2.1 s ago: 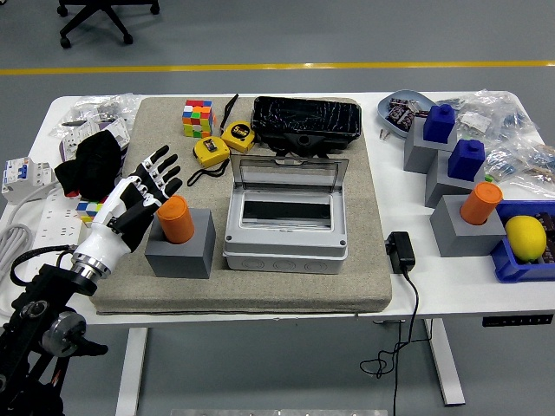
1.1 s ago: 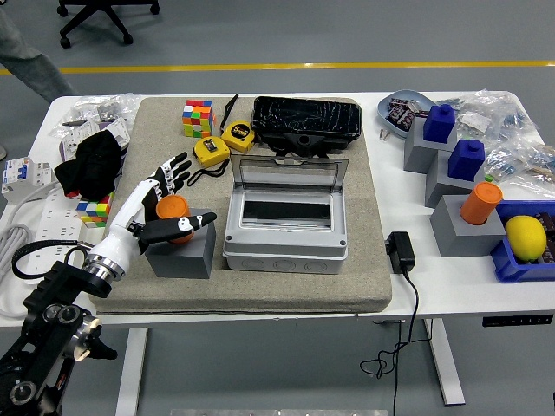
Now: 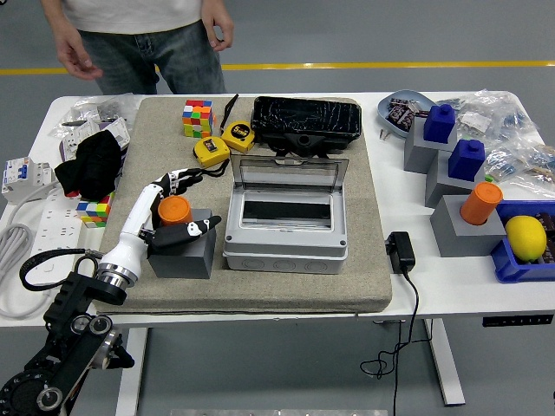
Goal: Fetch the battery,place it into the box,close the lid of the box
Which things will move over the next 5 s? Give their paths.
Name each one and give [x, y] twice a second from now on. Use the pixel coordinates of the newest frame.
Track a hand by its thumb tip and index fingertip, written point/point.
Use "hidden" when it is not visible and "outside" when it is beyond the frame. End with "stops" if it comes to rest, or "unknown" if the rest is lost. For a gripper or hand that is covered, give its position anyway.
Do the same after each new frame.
orange cylindrical battery: [177, 221] [179, 222] [179, 222] [177, 225] [173, 220] [171, 208] [180, 193] [232, 200] [285, 218] [290, 209] [277, 190]
gray block with round socket: [182, 244] [183, 244] [183, 244] [180, 255] stops
left robot hand: [219, 218]/[202, 172] [223, 219]/[207, 191] [223, 218]/[207, 191] [222, 217]/[201, 204] [219, 210]/[197, 198] [217, 197]/[193, 184] [230, 182]/[203, 168] [286, 207]/[261, 178] [336, 251]/[317, 192] [334, 240]/[328, 191] [321, 217]/[311, 176]
human hand on the left: [90, 66]/[101, 75] [168, 14]/[168, 23] [187, 28]/[179, 36] [198, 31]/[193, 36] [195, 37]/[190, 44] [193, 42]/[189, 48] [191, 44]/[186, 52] [148, 17]/[153, 29] outside outside outside
human hand on the right: [214, 46]/[219, 49] [277, 157]/[291, 164] [270, 177]/[283, 179] [268, 178]/[281, 179] [268, 178]/[282, 181] [268, 178]/[282, 181] [268, 178]/[283, 181] [269, 176]/[283, 180] [271, 172]/[284, 178] [270, 172]/[284, 177] [273, 161]/[285, 168]

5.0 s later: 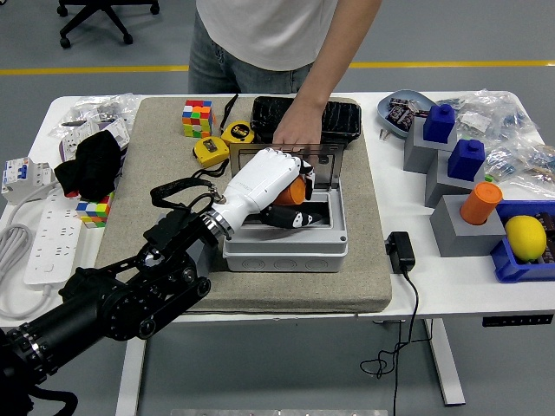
orange cylindrical battery: [277, 190] [277, 189] [284, 199] [284, 205] [282, 205] [283, 207] [284, 214] [285, 218] stops
left robot hand: [321, 217]/[311, 176] [331, 216]/[311, 172] [344, 224]/[318, 180] [344, 230]/[318, 185] [342, 229]/[316, 185] [343, 230]/[318, 185] [343, 228]/[324, 189] [347, 229]/[332, 191] [349, 200]/[334, 163] [350, 149]/[333, 116] [324, 163]/[300, 119]
human hand on the left: outside outside outside outside outside outside [186, 42]/[176, 49] [191, 36]/[183, 43] stops
human hand on the right: [273, 161]/[285, 168] [272, 161]/[285, 168] [271, 164]/[284, 170] [270, 166]/[284, 172] [270, 166]/[284, 172] [270, 166]/[284, 172] [270, 168]/[284, 174] [270, 171]/[284, 177] [269, 174]/[283, 179] stops

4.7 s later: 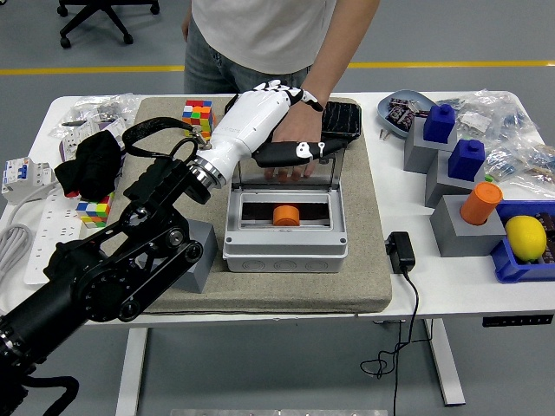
transparent box lid: [286, 168] [286, 168] [287, 174] [288, 188] [290, 210] stops
left robot hand: [345, 143]/[322, 109] [310, 176]/[286, 125] [317, 203]/[291, 154] [330, 235]/[307, 182] [336, 263]/[315, 210] [328, 212]/[322, 180] [284, 147]/[304, 136] [78, 42]/[164, 40] [23, 101]/[71, 70] [25, 105]/[34, 78] [60, 98]/[44, 75]
right robot hand: outside outside outside outside outside outside outside [530, 408]/[550, 380] outside [546, 414]/[546, 397] [544, 414]/[543, 393]
human hand on the left: [193, 35]/[187, 42] [192, 36]/[186, 42] [192, 36]/[186, 42] [192, 35]/[186, 41] [178, 21]/[173, 27] outside outside outside outside outside outside
human hand on the right: [269, 178]/[283, 181] [269, 177]/[283, 180] [269, 177]/[282, 180] [272, 168]/[284, 174] [271, 180]/[285, 184] [131, 120]/[144, 125] [18, 71]/[31, 78] outside outside outside outside

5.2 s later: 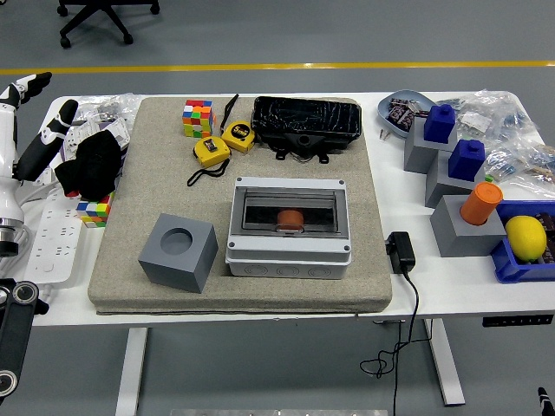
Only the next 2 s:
left robot hand: [73, 102]/[49, 75] [69, 101]/[51, 77] [74, 102]/[56, 78] stops

